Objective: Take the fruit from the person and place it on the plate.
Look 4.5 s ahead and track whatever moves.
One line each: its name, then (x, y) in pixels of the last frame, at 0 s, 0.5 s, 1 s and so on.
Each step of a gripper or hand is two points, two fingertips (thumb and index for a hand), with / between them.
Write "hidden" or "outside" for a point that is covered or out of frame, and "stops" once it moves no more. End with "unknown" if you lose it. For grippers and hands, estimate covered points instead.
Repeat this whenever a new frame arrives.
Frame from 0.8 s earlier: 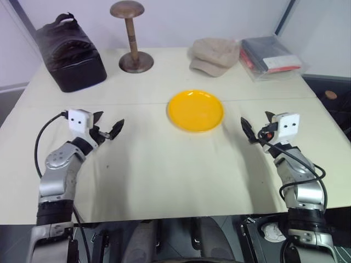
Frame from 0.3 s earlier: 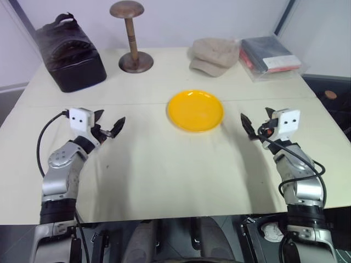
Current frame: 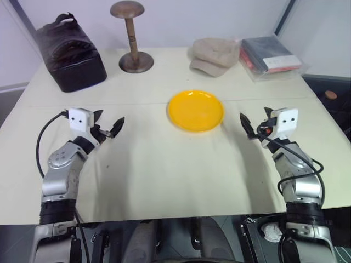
yellow toy corn piece: hidden hidden (249, 68) (248, 74) (246, 77) (248, 79) (249, 80) (235, 87) (216, 96) (201, 103)
left gripper: (103, 110)/(124, 117) (102, 111)/(124, 117) (102, 110)/(123, 117) (106, 104)/(126, 114) (127, 84)/(143, 103) (139, 78)/(153, 100) (140, 82)/(154, 103) (135, 90)/(150, 108) (128, 98)/(145, 114) (123, 104)/(141, 118)
right gripper: (240, 113)/(264, 107) (240, 112)/(264, 107) (240, 112)/(264, 107) (240, 113)/(264, 107) (243, 111)/(268, 105) (236, 90)/(263, 83) (234, 79)/(259, 75) (220, 83)/(243, 80) (203, 91)/(223, 86) (189, 98)/(207, 92)
person's hand: outside outside (251, 59)/(233, 66) (251, 66)/(230, 71) (249, 70)/(227, 74) (252, 73)/(229, 77) (253, 72)/(229, 78) (280, 88)/(264, 94) (312, 108)/(308, 113) (338, 124)/(343, 130)

